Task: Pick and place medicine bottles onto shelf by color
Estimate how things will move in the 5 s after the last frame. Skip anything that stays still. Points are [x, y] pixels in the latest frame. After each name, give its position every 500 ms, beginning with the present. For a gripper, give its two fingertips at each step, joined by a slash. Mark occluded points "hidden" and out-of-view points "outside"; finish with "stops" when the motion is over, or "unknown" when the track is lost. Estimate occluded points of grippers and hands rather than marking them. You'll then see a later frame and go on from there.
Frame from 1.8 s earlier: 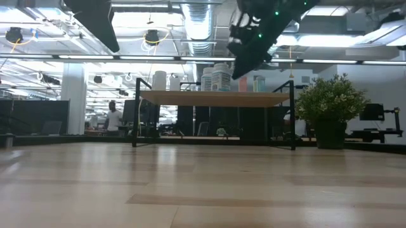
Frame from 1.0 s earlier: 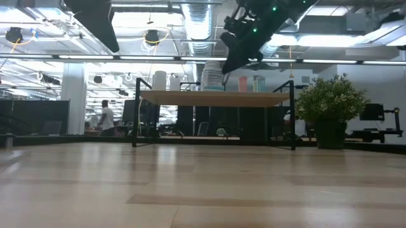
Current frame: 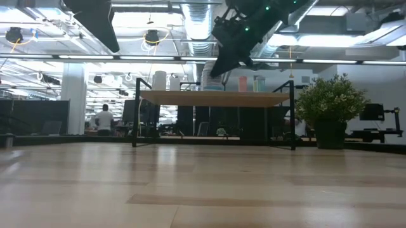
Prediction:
robot's left gripper: [118, 51]/[117, 52] [118, 51]/[117, 52] [119, 51]/[118, 51] [121, 50]/[121, 50] [130, 46]/[132, 43] [131, 46]/[134, 43] [131, 49]/[134, 46] [139, 46]/[145, 36] [159, 37]/[167, 29] [185, 17]/[191, 9] [139, 37]/[142, 30]
robot's right gripper: [213, 74]/[213, 75] [213, 74]/[213, 74] [220, 31]/[221, 31] [285, 15]/[285, 16] [324, 2]/[323, 3] [326, 24]/[326, 24] [320, 56]/[320, 56] [320, 61]/[319, 62] stops

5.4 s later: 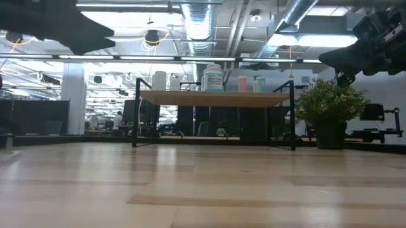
robot's left gripper: [117, 45]/[115, 35] [110, 40]/[100, 27] [110, 43]/[96, 34] [109, 56]/[94, 44] stops

